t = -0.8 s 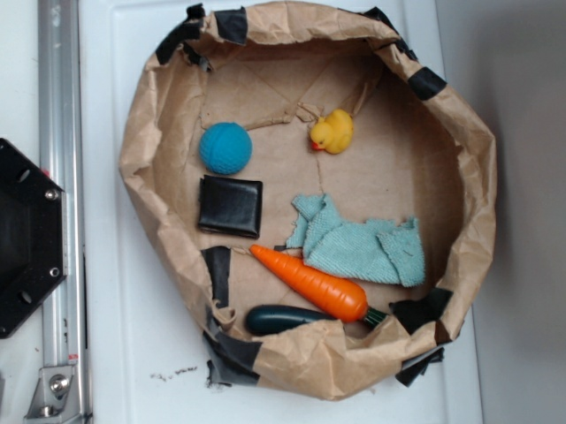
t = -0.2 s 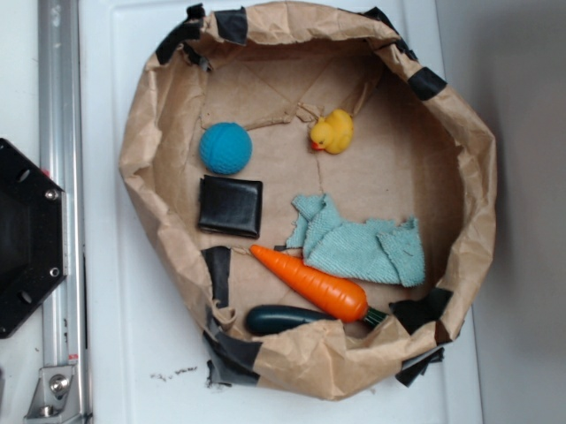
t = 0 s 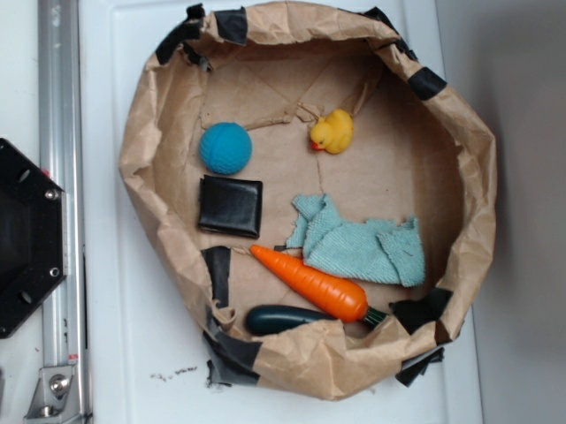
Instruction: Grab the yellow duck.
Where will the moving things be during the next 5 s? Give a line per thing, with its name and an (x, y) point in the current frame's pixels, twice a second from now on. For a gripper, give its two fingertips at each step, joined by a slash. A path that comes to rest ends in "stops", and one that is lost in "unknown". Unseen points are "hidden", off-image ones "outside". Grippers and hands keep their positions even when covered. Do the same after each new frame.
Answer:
black robot gripper: outside outside (93, 132)/(159, 106) (229, 114)/(298, 91) (271, 109)/(341, 86) (282, 111)/(353, 89) (285, 122)/(357, 103) (286, 130)/(357, 114) (290, 131)/(357, 115) (297, 131)/(360, 115) (299, 132)/(361, 115)

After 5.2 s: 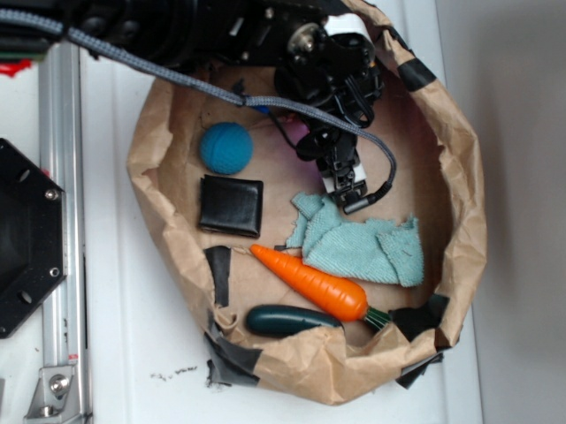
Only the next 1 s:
black robot gripper: (299, 132)/(361, 115) (315, 129)/(346, 120) (314, 121)/(343, 112)

